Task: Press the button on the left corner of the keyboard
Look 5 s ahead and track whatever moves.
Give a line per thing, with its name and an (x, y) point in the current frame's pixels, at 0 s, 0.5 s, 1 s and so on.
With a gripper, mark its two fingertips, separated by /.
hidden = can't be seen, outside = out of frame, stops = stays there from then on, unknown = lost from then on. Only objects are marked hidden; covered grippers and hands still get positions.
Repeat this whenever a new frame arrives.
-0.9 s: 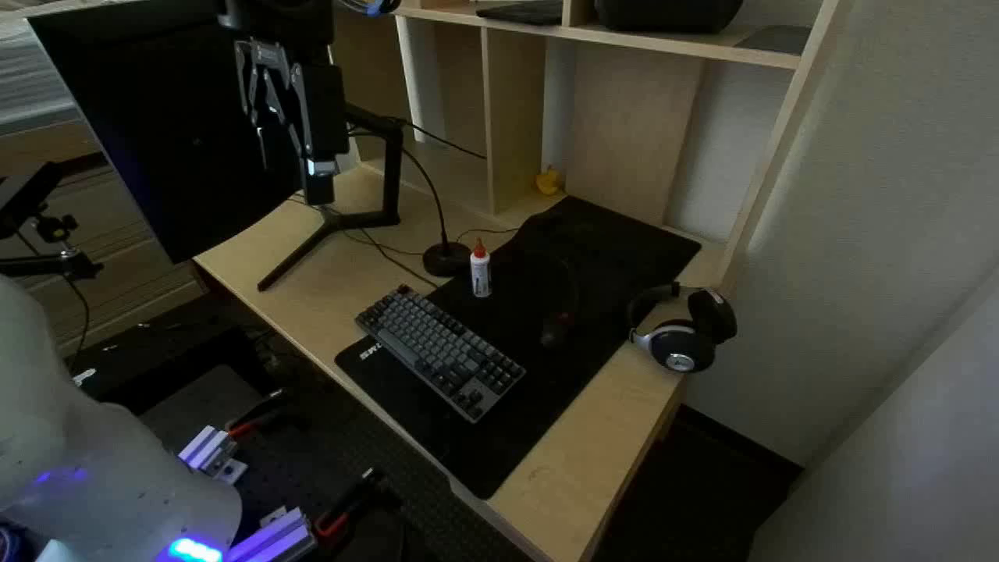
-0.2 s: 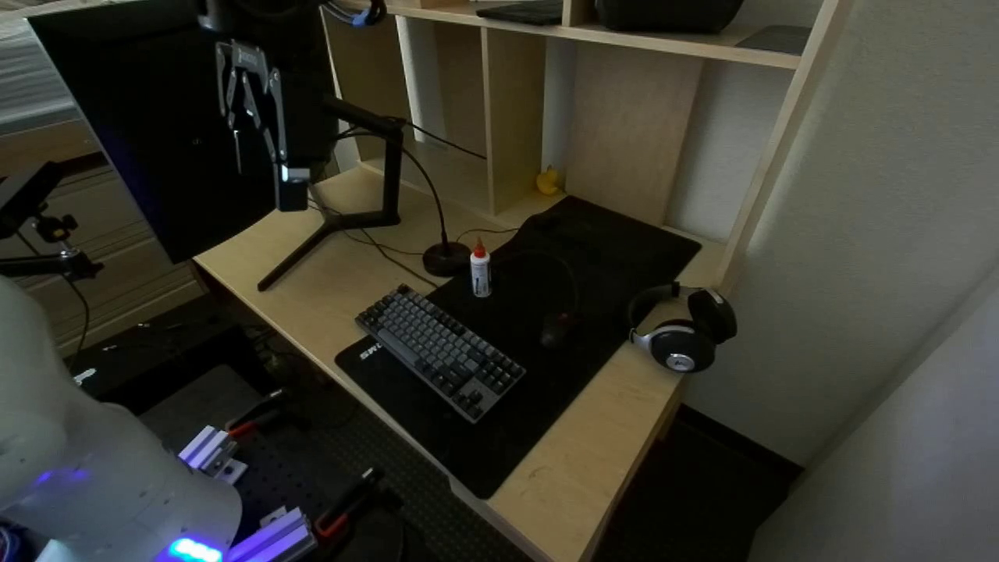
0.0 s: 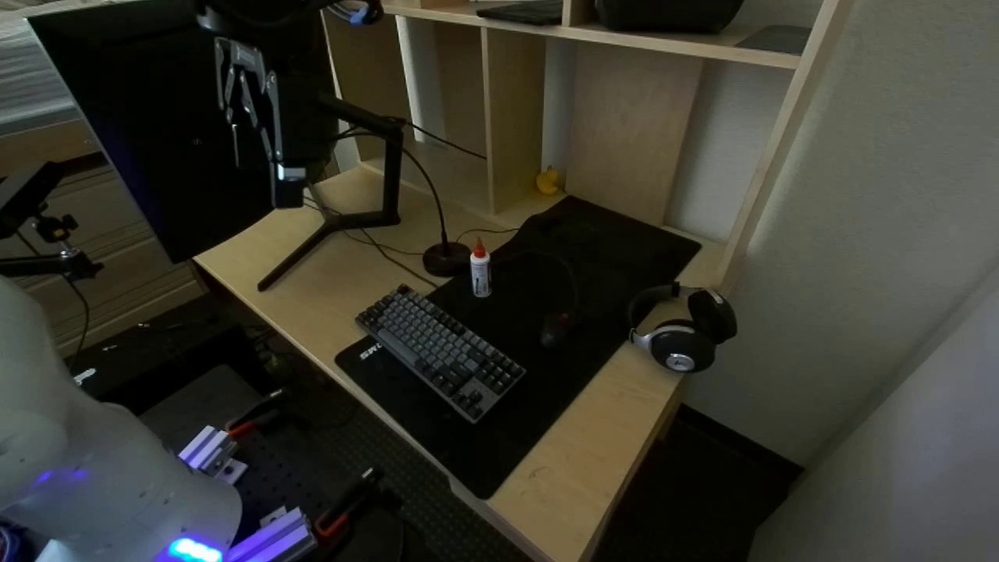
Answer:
gripper: (294, 204)/(256, 170) (299, 193)/(269, 155) (311, 184)/(283, 146) (311, 184)/(283, 146) (362, 178)/(337, 142) (352, 202)/(333, 166) (346, 191)/(324, 163) (359, 190)/(339, 164) (352, 223)/(329, 199) (363, 222)/(340, 199) (380, 241)/(361, 218)

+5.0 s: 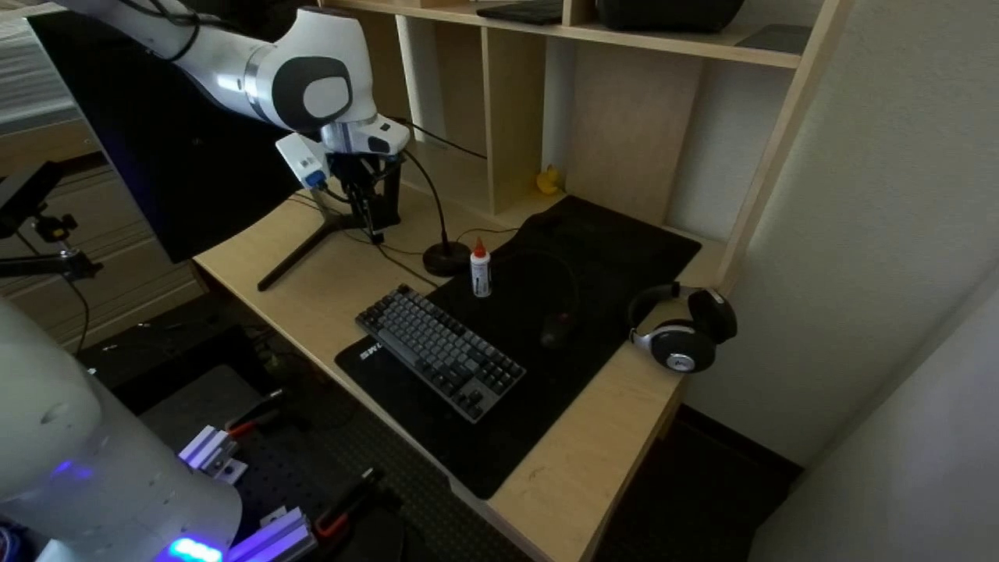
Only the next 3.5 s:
gripper: (380, 241)/(361, 218) (386, 253)/(370, 228) (388, 260)/(372, 235) (404, 265)/(389, 241) (401, 270)/(386, 246) (400, 268)/(382, 245) (399, 284)/(383, 261) (407, 290)/(390, 269)

